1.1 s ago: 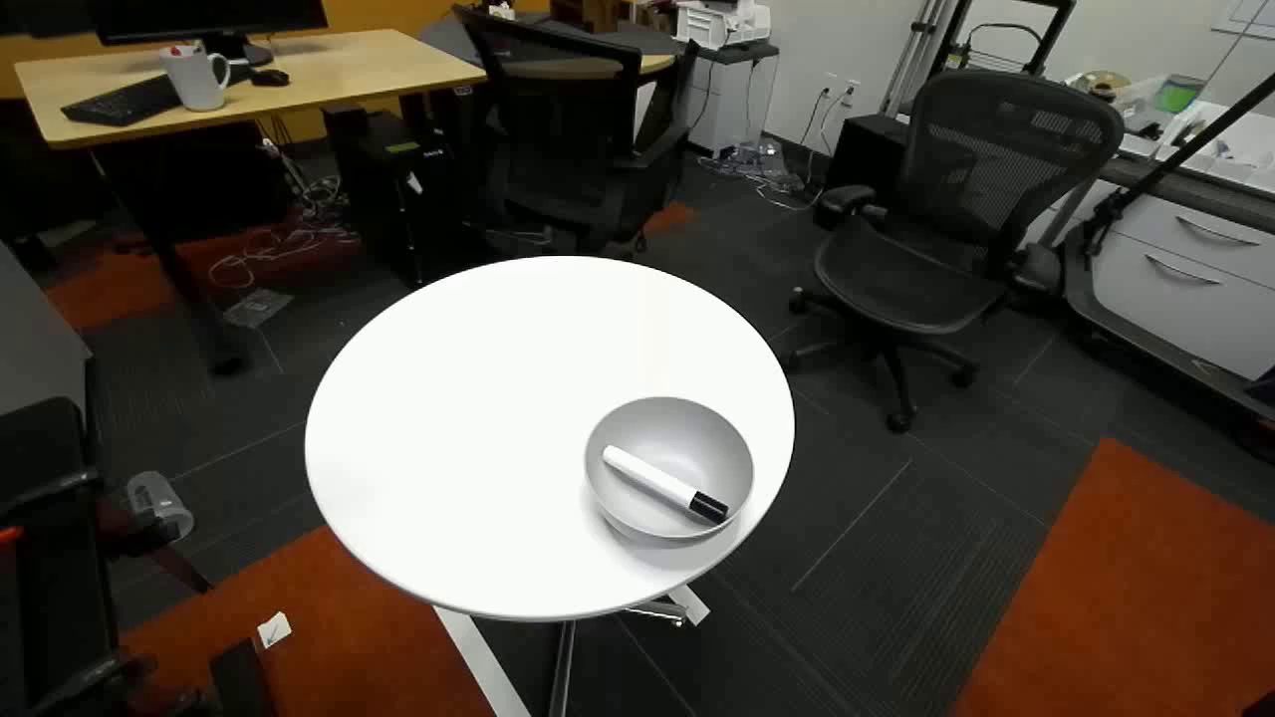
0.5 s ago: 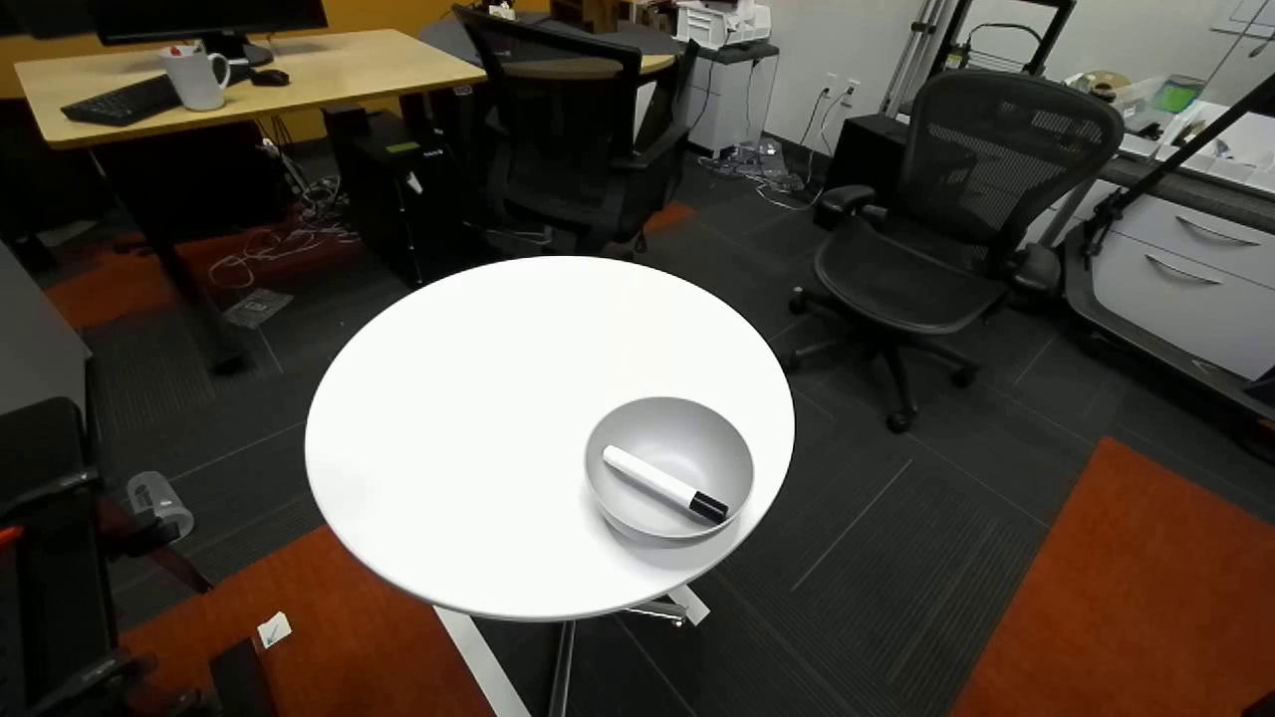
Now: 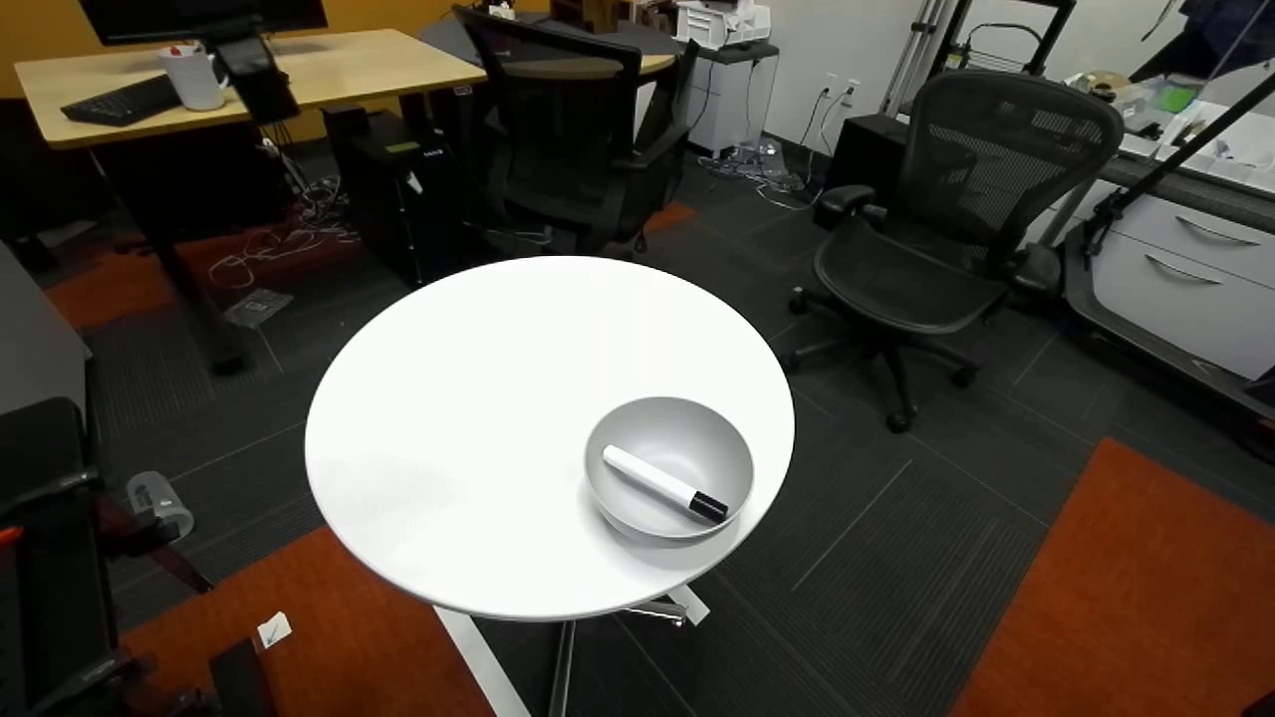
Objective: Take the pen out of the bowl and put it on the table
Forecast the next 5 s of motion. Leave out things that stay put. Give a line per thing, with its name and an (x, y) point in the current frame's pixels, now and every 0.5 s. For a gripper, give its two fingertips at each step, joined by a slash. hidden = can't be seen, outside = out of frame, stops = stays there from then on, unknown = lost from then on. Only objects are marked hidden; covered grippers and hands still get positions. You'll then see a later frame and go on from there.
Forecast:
gripper: (294, 116)/(264, 79) (481, 231)/(479, 176) (563, 340)/(588, 278) (595, 406)/(634, 346) (595, 410)/(633, 350) (594, 439)/(644, 383) (606, 469)/(660, 422) (628, 489)/(679, 443) (639, 512)/(688, 471) (661, 508)/(680, 492) (678, 494)/(691, 485)

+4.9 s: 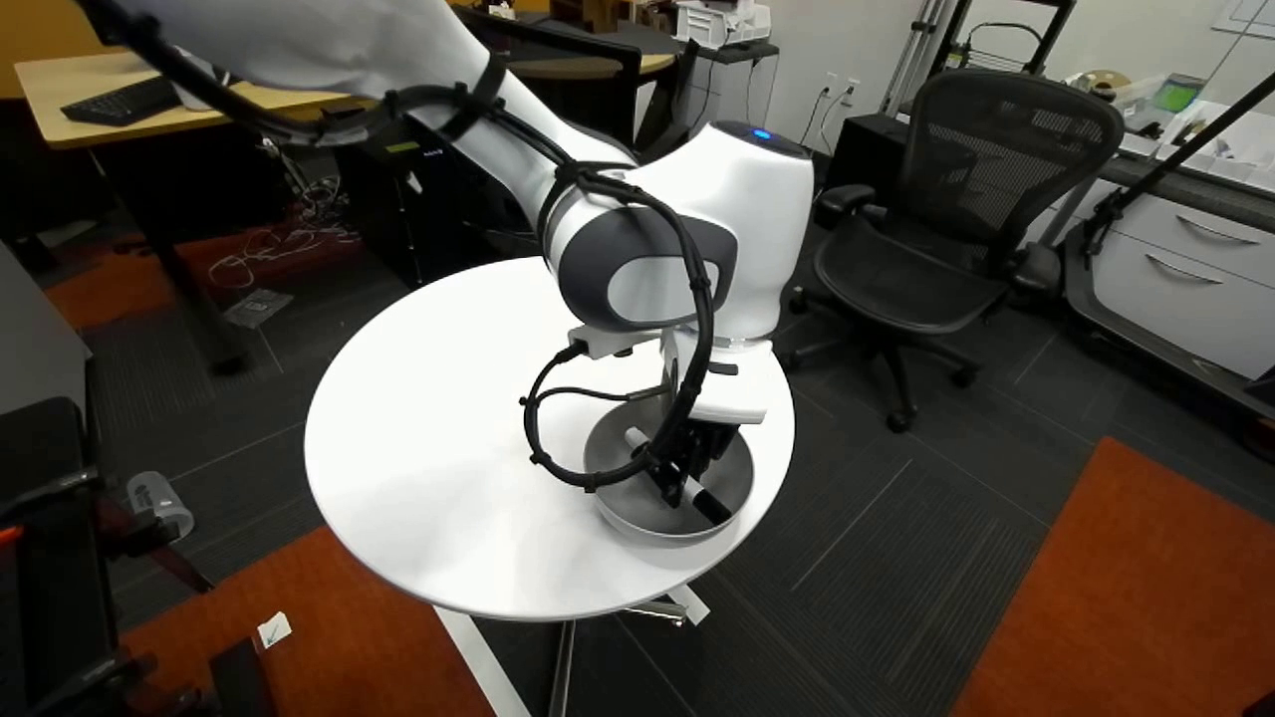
white marker with black cap: (677, 476) (692, 446) (645, 380) (571, 325) (525, 308) (504, 312) (503, 322) (506, 327) (514, 333) (519, 349) (524, 364)
gripper: (673, 501)/(685, 492) (692, 473)/(708, 462) (645, 408)/(658, 396) (582, 344)/(589, 332) (532, 318)/(535, 307) (519, 332)/(520, 322) (516, 340)/(516, 332) (522, 340)/(521, 332) (534, 342)/(533, 332) (546, 346)/(539, 317) (550, 345)/(541, 312)

